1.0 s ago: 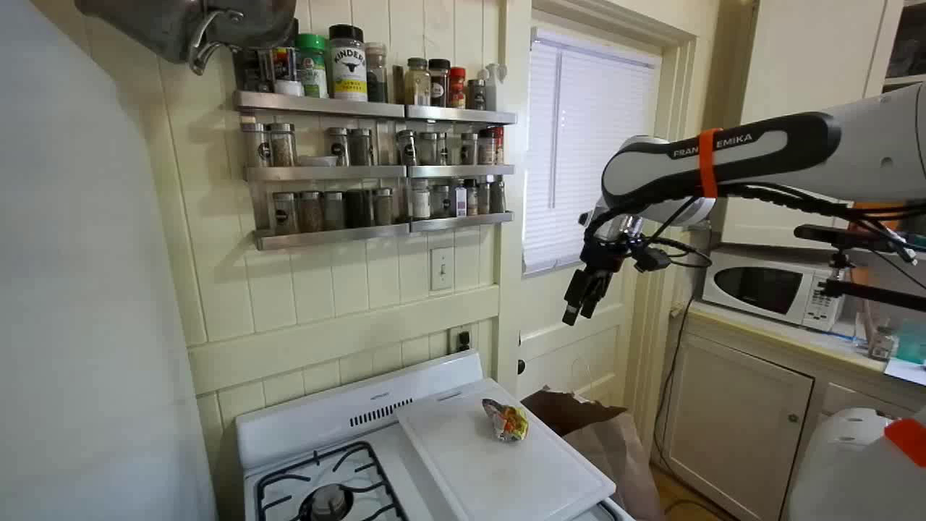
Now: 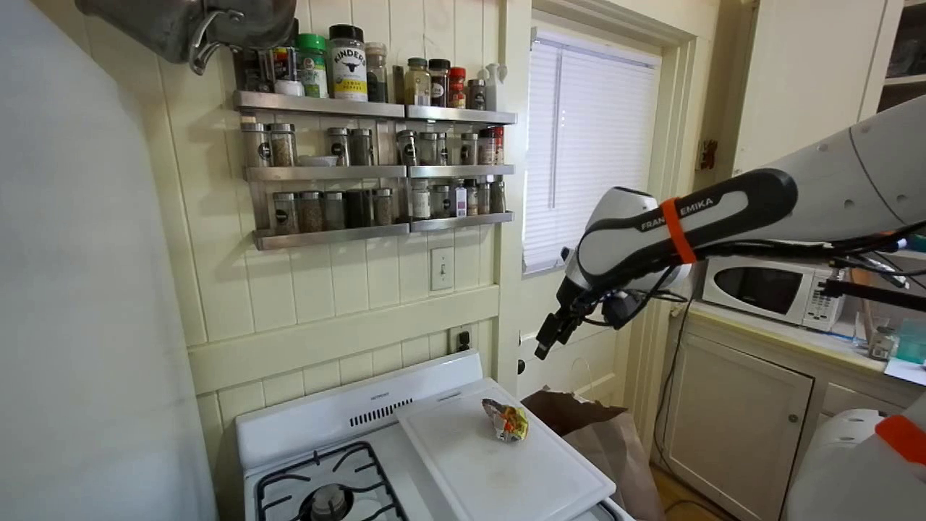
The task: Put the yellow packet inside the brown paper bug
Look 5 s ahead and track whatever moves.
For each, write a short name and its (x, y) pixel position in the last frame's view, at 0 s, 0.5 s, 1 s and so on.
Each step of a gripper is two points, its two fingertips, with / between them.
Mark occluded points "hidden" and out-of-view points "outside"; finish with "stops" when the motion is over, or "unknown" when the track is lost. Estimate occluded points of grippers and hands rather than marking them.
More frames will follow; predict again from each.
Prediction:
crumpled yellow packet: (505, 420) (505, 420) (505, 420) (505, 420) (505, 420) (505, 420) (505, 420) (505, 420) (505, 420) (503, 421) (513, 402)
gripper: (560, 343)/(541, 358) (555, 363)/(533, 378) (555, 378)/(529, 395) (551, 391)/(523, 407) (551, 391)/(523, 407) (551, 391)/(523, 407) (547, 396)/(519, 412) (527, 402)/(498, 416) (515, 410)/(485, 424) (497, 419)/(478, 428) (491, 399)/(490, 399)

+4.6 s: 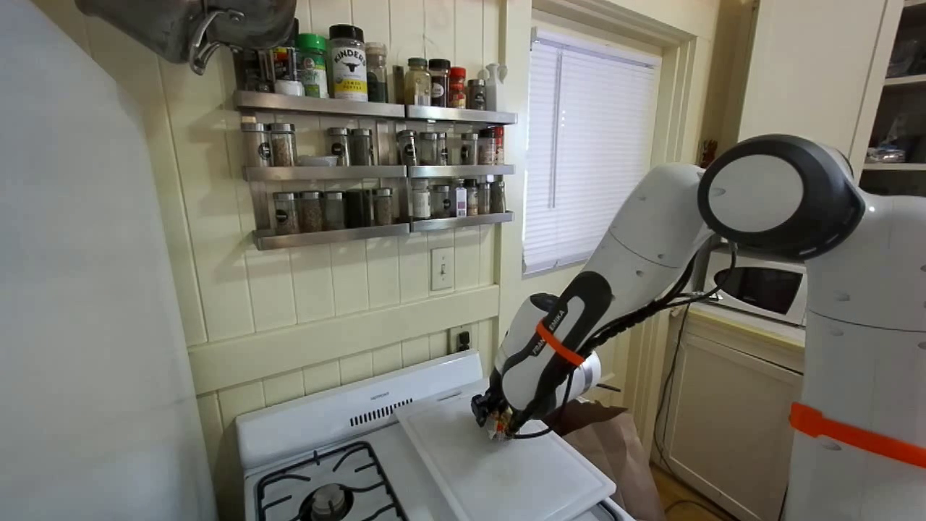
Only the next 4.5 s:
crumpled yellow packet: (502, 421) (516, 397) (529, 373) (543, 363) (555, 382) (568, 400) (571, 403) (573, 405) hidden hidden
gripper: (494, 417)/(479, 424) (492, 394)/(492, 394) (504, 360)/(504, 360) (543, 356)/(543, 356) (559, 382)/(559, 382) (561, 391)/(558, 391) (564, 387)/(544, 387) (568, 397)/(539, 397) (578, 402)/(549, 403) (565, 385)/(536, 386)

